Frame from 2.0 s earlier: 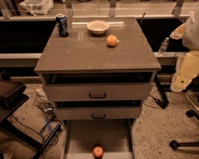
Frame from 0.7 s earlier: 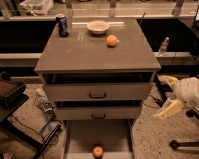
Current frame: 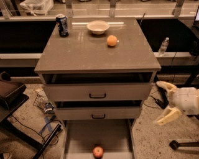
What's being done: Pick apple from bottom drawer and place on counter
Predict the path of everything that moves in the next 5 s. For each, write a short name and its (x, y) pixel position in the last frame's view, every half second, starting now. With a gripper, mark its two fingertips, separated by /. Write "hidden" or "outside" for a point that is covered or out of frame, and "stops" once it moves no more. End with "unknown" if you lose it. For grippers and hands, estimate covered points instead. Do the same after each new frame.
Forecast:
robot gripper: (157, 83)/(154, 123) (149, 91)/(146, 128) (141, 108)/(138, 142) (137, 114)/(135, 147) (135, 118)/(133, 150) (131, 122)/(128, 153) (123, 129)/(120, 158) (117, 135)/(115, 158) (114, 141)/(112, 158) (113, 140)/(111, 158) (110, 136)/(110, 158)

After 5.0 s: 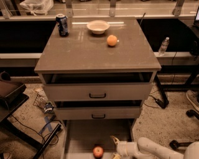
red apple: (98, 152) (98, 152) (98, 152) (98, 152) (98, 152) (97, 152) (95, 152) (95, 154) (98, 151) (101, 146) (104, 141)
robot gripper: (110, 136)/(110, 158) (107, 134)/(106, 158) (105, 134)/(103, 158) (103, 135)/(101, 158) (102, 138)/(101, 158) (99, 142)/(97, 158) (96, 145)/(93, 158) (96, 148)/(94, 158) (98, 146)/(96, 157) (102, 140)/(99, 153) (105, 135)/(102, 149)

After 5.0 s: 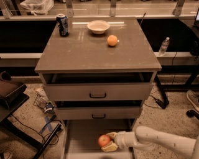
red apple: (104, 141) (114, 132) (124, 126) (132, 124) (132, 121) (134, 101) (132, 80) (117, 61) (102, 53) (89, 54) (82, 54)
robot gripper: (105, 135)/(102, 149) (115, 126)/(111, 140) (126, 120)/(121, 134) (133, 117)/(128, 132) (134, 114)/(128, 129) (135, 96)/(129, 108) (133, 76)/(126, 87) (119, 57)/(111, 68) (104, 49)/(96, 61) (91, 51)/(83, 61) (85, 52)/(77, 62)

